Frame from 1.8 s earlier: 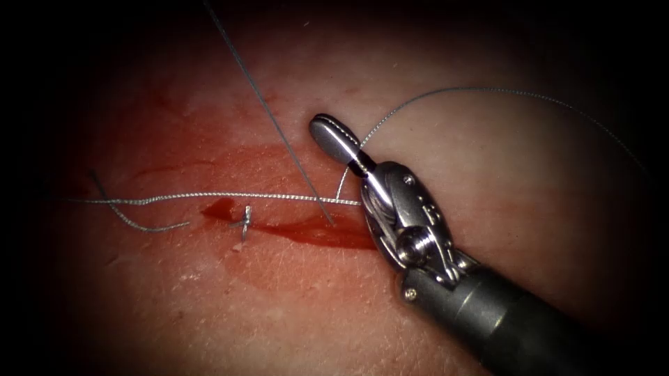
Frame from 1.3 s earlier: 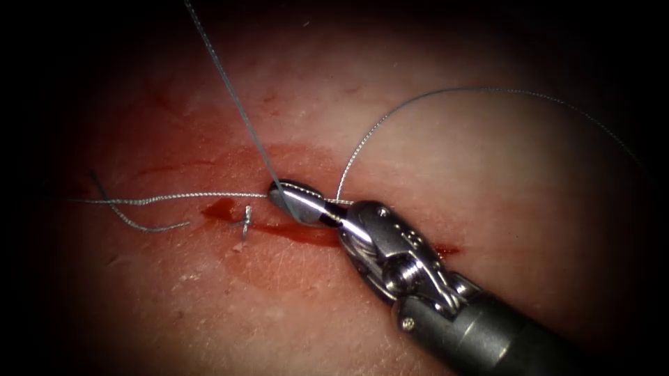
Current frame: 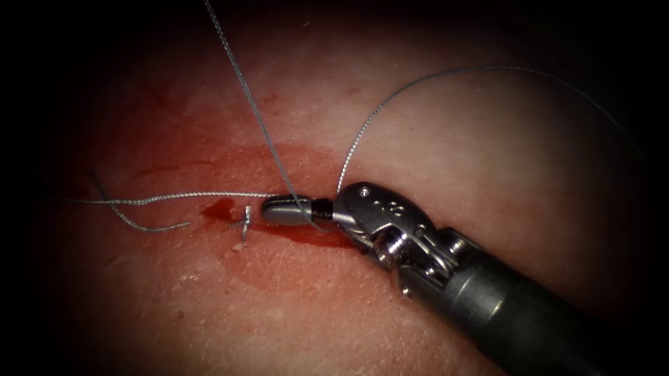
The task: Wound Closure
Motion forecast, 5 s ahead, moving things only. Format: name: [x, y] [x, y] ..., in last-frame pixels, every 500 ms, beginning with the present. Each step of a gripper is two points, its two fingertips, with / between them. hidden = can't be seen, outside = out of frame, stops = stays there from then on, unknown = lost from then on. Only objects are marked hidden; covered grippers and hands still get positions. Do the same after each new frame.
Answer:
long grey suture thread: [340, 157] [319, 183] [303, 219] [298, 219] [261, 230] [240, 225] stops
cut piece of grey thread: [222, 195] [222, 195] [222, 195] [222, 195] [222, 195] [222, 195] [222, 195] [228, 186] [279, 155] [361, 110] [443, 64]
right gripper: [262, 211]/[264, 202] [281, 333]/[282, 325] outside [351, 375]/[354, 368] [402, 258]/[408, 249] [388, 252]/[415, 214] [372, 232]/[397, 201] [378, 201]/[391, 188] [420, 173]/[428, 166] [485, 145]/[496, 139] [551, 118]/[564, 111]

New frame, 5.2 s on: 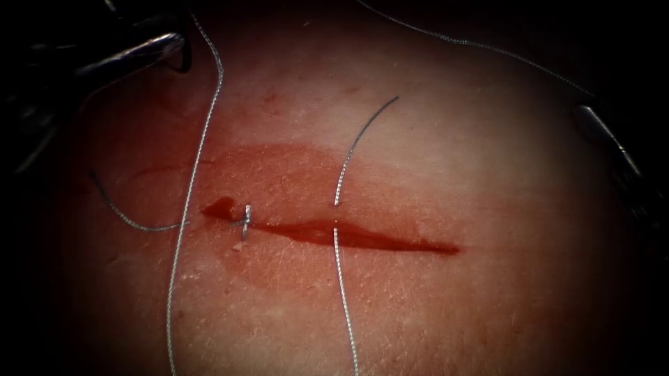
curved suture needle: [185, 42] [210, 89] [245, 97] [252, 97] [251, 98] [260, 122] [283, 178] [306, 234] [330, 234] [356, 197] [363, 171]
long grey suture thread: [246, 225] [250, 241] [255, 250] [254, 254] [252, 258] [251, 252] [251, 230] [251, 207] [254, 194] [258, 187] [255, 183]
cut piece of grey thread: [476, 46] [491, 50] stops
left gripper: [174, 21]/[182, 41] [217, 104]/[225, 127] [261, 127]/[268, 150] [268, 130]/[275, 153] [267, 132]/[274, 156] [275, 163]/[280, 186] [295, 236]/[296, 257] [316, 308]/[313, 328] [314, 297]/[312, 343] [297, 229]/[298, 321] [296, 196]/[297, 270]
right gripper: [577, 107]/[591, 100] [360, 245]/[394, 223] [331, 266]/[344, 256] [329, 289]/[343, 276] [321, 321]/[346, 298] [316, 323]/[343, 297] [313, 283]/[330, 260] [310, 242]/[318, 224] [331, 197]/[338, 181] [369, 148]/[380, 134] [378, 122]/[391, 106]

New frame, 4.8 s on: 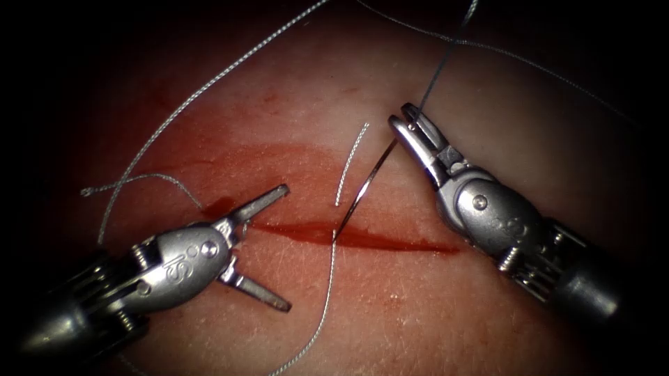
curved suture needle: [372, 174] [350, 167] [351, 186] [343, 196] [341, 196] [332, 207] [323, 217] [327, 223] [332, 229] stops
long grey suture thread: [261, 183] [246, 183] [233, 183] [225, 183] [223, 184] [213, 190] [203, 196] [202, 195] [207, 190] stops
left gripper: [286, 189]/[290, 308] [310, 206]/[309, 214] [324, 244]/[323, 251] [324, 231]/[323, 238] [318, 235]/[316, 243] [318, 248]/[316, 254] [319, 260]/[316, 265] [319, 265]/[316, 269] [320, 267]/[317, 271] [322, 269]/[318, 273] [323, 271]/[319, 276]
right gripper: [392, 119]/[406, 106] [356, 126]/[368, 108] [354, 142]/[365, 126] [345, 151]/[357, 136] [340, 151]/[352, 136] [323, 164]/[331, 150] [305, 177]/[310, 163] [308, 191]/[311, 175] [315, 198]/[317, 182] [314, 206]/[314, 189] [312, 198]/[312, 181]

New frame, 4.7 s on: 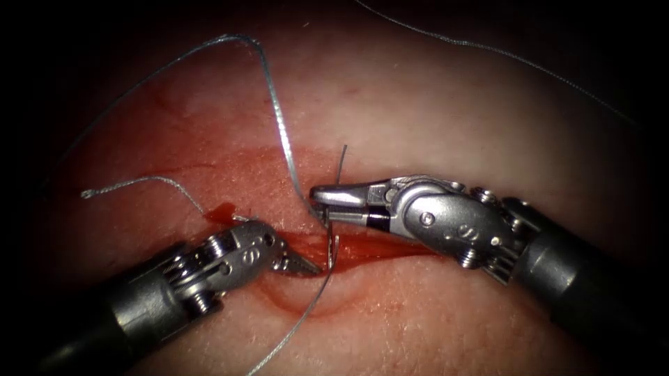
curved suture needle: [329, 239] [328, 228] [328, 217] [338, 217] [351, 207] [347, 196] [336, 197] [332, 201] [332, 209] [332, 219] [332, 224]
long grey suture thread: [209, 193] [209, 185] [209, 176] [216, 174] [223, 178] [222, 178] [218, 178] [214, 178] [214, 187] stops
left gripper: [322, 269]/[319, 275] [323, 272]/[320, 277] [324, 274]/[321, 280] [331, 284]/[328, 294] [328, 262]/[325, 271] [322, 235]/[320, 245] [321, 238]/[319, 246] [325, 251]/[322, 257] stops
right gripper: [313, 211]/[311, 193] [311, 190]/[312, 172] [310, 169]/[313, 151] [320, 163]/[324, 146] [335, 159]/[338, 141] [331, 150]/[334, 132] [318, 153]/[321, 135] [311, 159]/[314, 140] [311, 170]/[313, 152] [311, 187]/[313, 169] [313, 189]/[315, 171]

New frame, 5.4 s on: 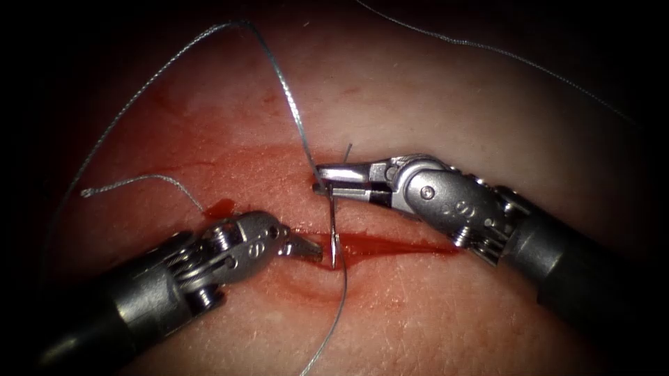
curved suture needle: [332, 226] [333, 230] [332, 230] [331, 227] [334, 219] [339, 209] [338, 212] [343, 225] [341, 228] [343, 234] [347, 238]
long grey suture thread: [214, 188] [214, 187] [214, 183] [214, 183] [216, 181] [221, 177] [233, 173] [244, 177] [246, 173] [246, 160] [249, 153]
left gripper: [323, 249]/[321, 257] [323, 252]/[320, 261] [322, 255]/[319, 264] [326, 258]/[323, 274] [325, 246]/[322, 261] [317, 220]/[315, 236] [305, 225]/[302, 249] [302, 226]/[298, 256] [301, 165]/[285, 244] [324, 262]/[267, 349] [304, 304]/[254, 375]
right gripper: [314, 188]/[317, 170] [316, 190]/[318, 174] [315, 187]/[317, 169] [314, 185]/[316, 168] [319, 175]/[321, 158] [326, 162]/[328, 146] [332, 162]/[336, 148] [340, 176]/[344, 163] [339, 184]/[343, 174] [341, 198]/[345, 191] [345, 209]/[349, 202]

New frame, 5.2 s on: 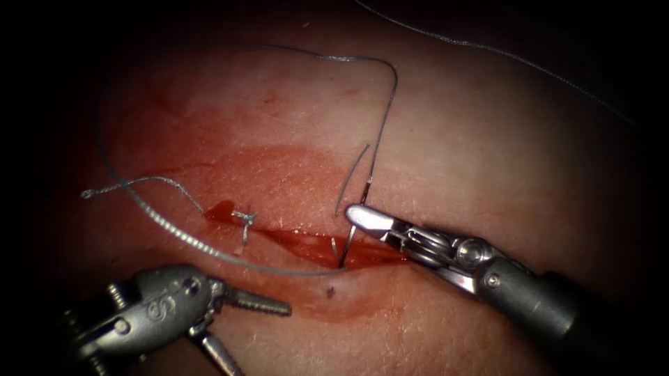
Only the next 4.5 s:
curved suture needle: [348, 239] [349, 242] [349, 246] [329, 261] [278, 262] hidden hidden hidden hidden hidden
long grey suture thread: [251, 151] [262, 144] [270, 141] [264, 144] [283, 144] [314, 148] [322, 165] [337, 172] [372, 179] [383, 180]
left gripper: [291, 310]/[249, 375] [327, 289]/[297, 357] [342, 285]/[327, 324] [329, 282]/[324, 297] [269, 226]/[270, 239] outside outside outside outside outside
right gripper: [346, 212]/[350, 206] [345, 217]/[349, 211] [344, 222]/[349, 216] [364, 208]/[371, 198] [388, 188]/[397, 176] [399, 178]/[408, 165] [405, 167]/[412, 156] [384, 170]/[390, 162] [354, 184]/[360, 177] [333, 249]/[338, 240]

